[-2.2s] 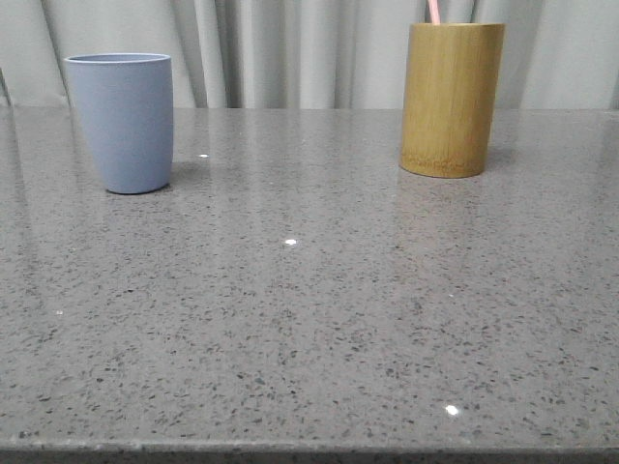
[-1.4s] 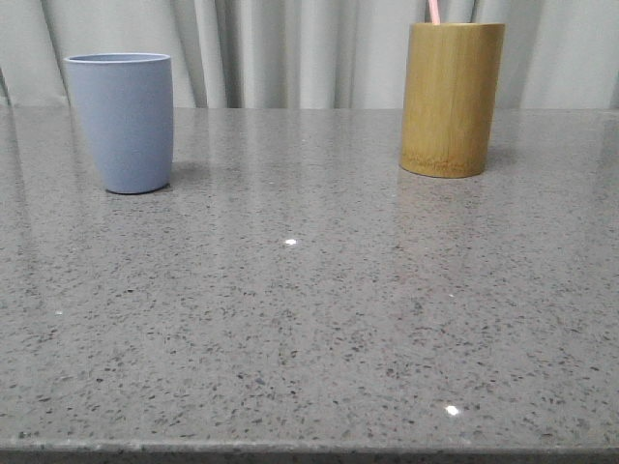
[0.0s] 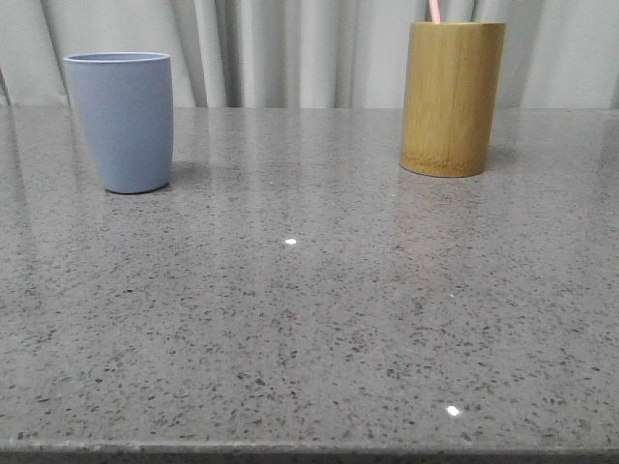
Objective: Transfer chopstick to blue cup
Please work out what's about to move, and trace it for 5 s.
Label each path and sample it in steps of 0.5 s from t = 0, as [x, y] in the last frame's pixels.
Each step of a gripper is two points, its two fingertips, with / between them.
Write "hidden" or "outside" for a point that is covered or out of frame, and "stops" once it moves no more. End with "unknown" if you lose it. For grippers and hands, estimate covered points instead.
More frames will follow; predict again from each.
blue cup: [124, 122] [124, 122] [124, 122] [124, 122] [124, 122] [124, 122] [127, 110] [183, 110] [239, 109] [284, 108] [284, 109]
black gripper: outside outside outside outside [46, 64]/[97, 57] [63, 93]/[89, 89] [67, 81]/[83, 77] [128, 82]/[146, 78] [190, 82]/[209, 78] [239, 82]/[259, 78] outside

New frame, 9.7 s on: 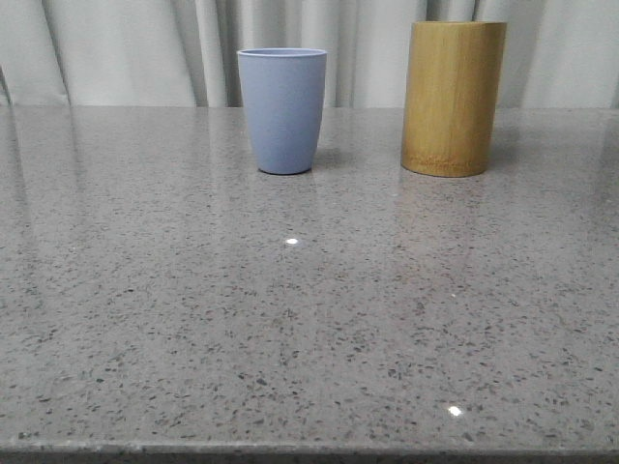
pink chopstick: hidden [282, 15] [278, 22] [271, 29] [259, 31] stops

